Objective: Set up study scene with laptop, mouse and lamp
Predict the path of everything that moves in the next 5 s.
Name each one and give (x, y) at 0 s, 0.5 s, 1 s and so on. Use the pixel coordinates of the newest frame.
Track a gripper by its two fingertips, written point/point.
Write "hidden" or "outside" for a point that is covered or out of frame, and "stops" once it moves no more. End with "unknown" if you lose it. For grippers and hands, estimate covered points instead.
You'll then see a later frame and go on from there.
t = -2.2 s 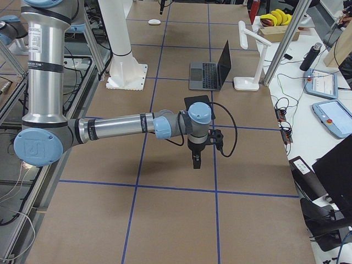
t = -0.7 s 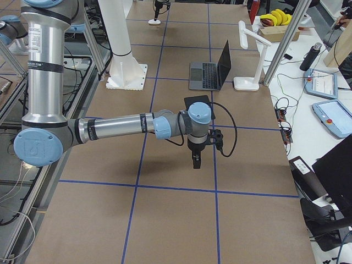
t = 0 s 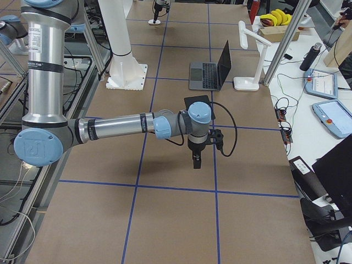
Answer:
white computer mouse: (155, 22) (155, 22) (155, 22) (155, 22) (154, 22) (154, 24) (157, 28) (162, 34) (174, 45) (182, 54) (187, 66)
robot's left gripper: (155, 20)/(153, 25) (154, 21)/(153, 25) (154, 22)/(153, 26) (154, 23)/(153, 26) (154, 23)/(153, 26) (152, 25)/(152, 27) (154, 28)/(154, 30) (163, 37)/(163, 39) (173, 46)/(173, 50) (184, 59)/(185, 63) (192, 74)/(194, 79)

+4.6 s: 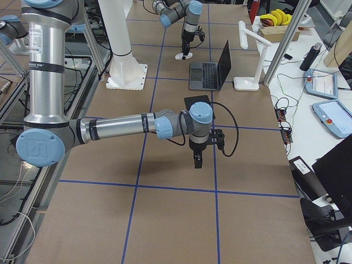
white computer mouse: (184, 56) (188, 70) (192, 83) (195, 94) (194, 98) stops
robot's left gripper: (186, 63)/(187, 68) (193, 78)/(195, 84) (194, 89)/(196, 95) (193, 95)/(195, 101) (192, 98)/(194, 103) (192, 96)/(195, 103) (191, 93)/(194, 100) (186, 78)/(188, 86) (191, 52)/(190, 59) (200, 27)/(197, 33) (205, 4)/(200, 9)
robot's right gripper: (196, 151)/(197, 167) (195, 151)/(197, 167) (195, 152)/(196, 168) (195, 153)/(196, 170) (195, 153)/(196, 170) (195, 153)/(197, 170) (196, 154)/(197, 170) (195, 154)/(197, 170) (195, 155)/(196, 172) (194, 158)/(195, 176) (192, 162)/(193, 180)

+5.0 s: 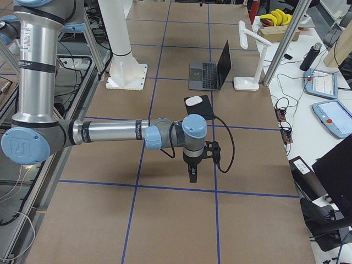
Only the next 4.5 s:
robot's left gripper: (205, 3)/(200, 8) outside outside stops

